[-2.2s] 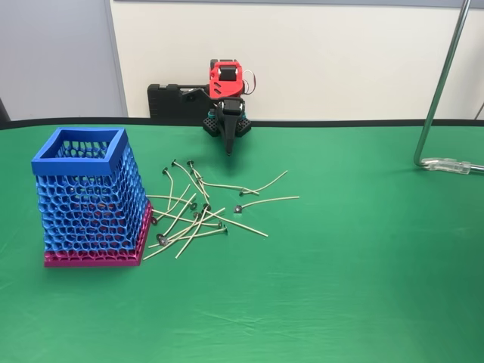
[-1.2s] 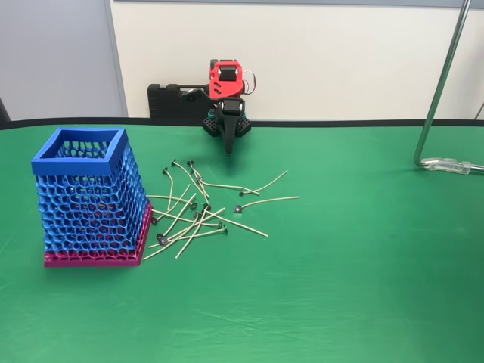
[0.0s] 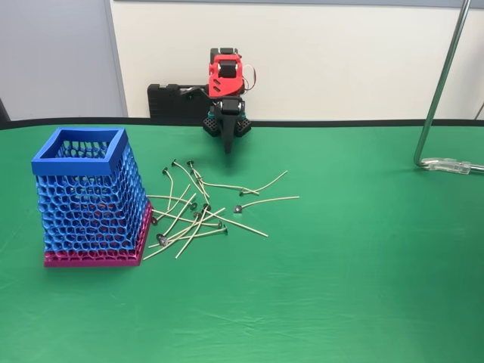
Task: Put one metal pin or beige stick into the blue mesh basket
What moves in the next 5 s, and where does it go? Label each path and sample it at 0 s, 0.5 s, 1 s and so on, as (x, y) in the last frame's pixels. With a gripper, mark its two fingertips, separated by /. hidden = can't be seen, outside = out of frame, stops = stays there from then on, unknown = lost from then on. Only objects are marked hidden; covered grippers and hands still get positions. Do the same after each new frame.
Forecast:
gripper: (228, 154)/(228, 154) (223, 136)/(223, 136) (213, 118)/(213, 118) (190, 112)/(190, 112) (179, 119)/(179, 119) (173, 137)/(173, 137) (162, 149)/(162, 149) (164, 156)/(168, 158) (162, 160)/(170, 163) (159, 158)/(166, 161) (158, 162)/(165, 165)

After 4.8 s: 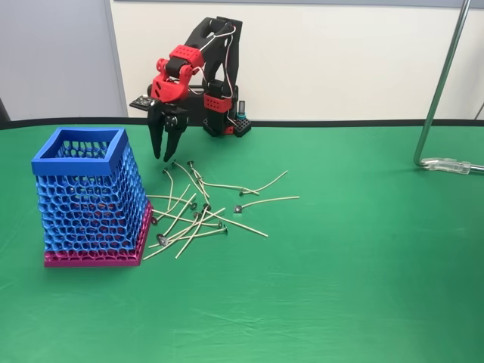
gripper: (158, 159)/(165, 162) (160, 163)/(166, 166) (162, 167)/(169, 169) (162, 169)/(169, 171) (162, 170)/(167, 171) (162, 170)/(162, 170) (161, 171)/(165, 173) (157, 169)/(162, 171) (156, 170)/(160, 172) (154, 170)/(156, 171) (155, 171)/(155, 171)

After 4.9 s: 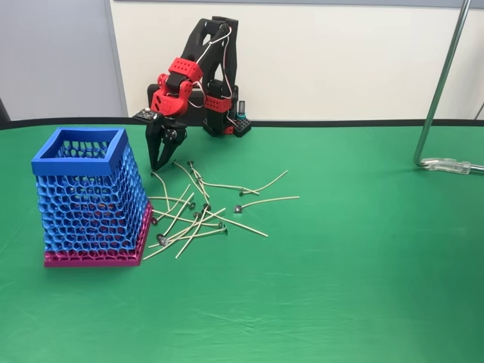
beige wick with metal tab: (164, 190) (167, 190) (167, 191) (167, 191) (167, 191) (167, 191) (167, 189) (167, 187) (170, 182) (185, 167) (170, 112)
beige wick with metal tab: (170, 200) (172, 200) (172, 200) (172, 200) (172, 200) (172, 200) (171, 199) (169, 197) (170, 192) (184, 177) (192, 178)
gripper: (154, 170)/(155, 171) (159, 172)/(162, 174) (165, 170)/(171, 172) (163, 164)/(169, 166) (156, 166)/(162, 169) (154, 170)/(160, 172) (155, 172)/(161, 175) (156, 173)/(156, 173) (159, 170)/(160, 170) (172, 149)/(172, 149) (171, 117)/(171, 117)

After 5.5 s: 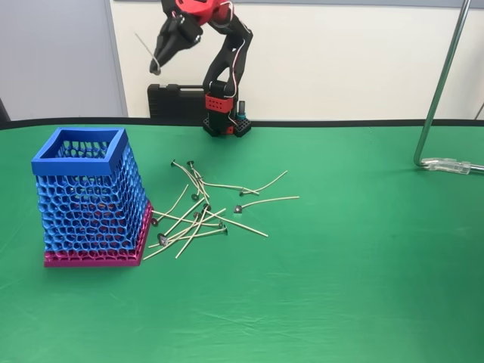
beige wick with metal tab: (149, 52) (104, 29) (67, 60) (54, 76) (51, 85) (48, 95) (74, 172) (83, 201) stops
gripper: (152, 71)/(152, 71) (119, 57)/(119, 57) (87, 82)/(87, 82) (79, 102)/(79, 102) (69, 107)/(69, 107) (71, 124)/(71, 123) (47, 101)/(52, 88) (77, 100)/(78, 98) (164, 102)/(164, 102) (208, 131)/(208, 131) (223, 149)/(223, 149)

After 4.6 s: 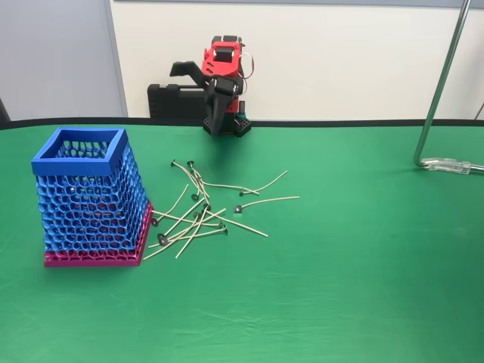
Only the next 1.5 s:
gripper: (215, 137)/(215, 137) (226, 154)/(226, 154) (230, 155)/(230, 155) (230, 155)/(230, 155)

